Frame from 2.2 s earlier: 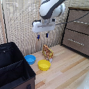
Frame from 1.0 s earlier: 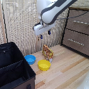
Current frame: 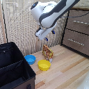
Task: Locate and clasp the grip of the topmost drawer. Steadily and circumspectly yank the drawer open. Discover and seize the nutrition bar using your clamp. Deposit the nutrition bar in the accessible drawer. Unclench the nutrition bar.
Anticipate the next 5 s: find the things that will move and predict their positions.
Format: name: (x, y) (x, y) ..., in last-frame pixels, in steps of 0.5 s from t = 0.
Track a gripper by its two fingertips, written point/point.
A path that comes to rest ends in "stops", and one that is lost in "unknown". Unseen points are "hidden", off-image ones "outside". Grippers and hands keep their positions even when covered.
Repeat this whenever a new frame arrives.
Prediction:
gripper: (54, 34)/(48, 39) (55, 33)/(50, 39) (56, 29)/(52, 37) (57, 27)/(54, 35) (61, 25)/(57, 33) (66, 22)/(62, 30) (70, 19)/(66, 27) (76, 18)/(72, 26) (83, 16)/(79, 24) (85, 17)/(82, 24) (84, 21)/(82, 23)

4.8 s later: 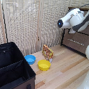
brown fabric drawer with silver handle: (80, 22) (79, 23) (76, 25) (75, 26) stops
gripper: (85, 19)/(82, 25) (81, 22)/(81, 23) (74, 25)/(74, 26) (72, 25)/(71, 29) (69, 23)/(67, 31) (66, 26)/(64, 34) (67, 29)/(64, 37) (67, 31)/(64, 39) (65, 33)/(61, 40) (62, 35)/(58, 43) (59, 38)/(55, 45)

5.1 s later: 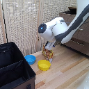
gripper: (59, 39)/(54, 45) (56, 43)/(51, 49) (54, 47)/(48, 52) (51, 50)/(45, 54) (50, 50)/(42, 53) (48, 47)/(40, 50) (46, 44)/(39, 46) (47, 40)/(39, 42) (49, 38)/(41, 40) (52, 35)/(44, 38) (55, 41)/(48, 43)

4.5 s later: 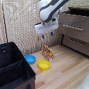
yellow nutrition bar box: (48, 53) (48, 53) (48, 53) (48, 53) (48, 53) (48, 54) (49, 53) (50, 44) (51, 34) (52, 22) (55, 11)
gripper: (52, 35)/(44, 38) (55, 41)/(48, 43) (52, 43)/(45, 46) (53, 43)/(46, 45) (52, 49)/(45, 51) (51, 51)/(45, 53) (50, 51)/(47, 52) (51, 42)/(49, 43) (51, 32)/(49, 32) (52, 20)/(49, 20) (54, 6)/(51, 7)

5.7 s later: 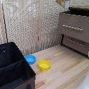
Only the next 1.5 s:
yellow nutrition bar box: (63, 1) (71, 0) (79, 0) (82, 0)

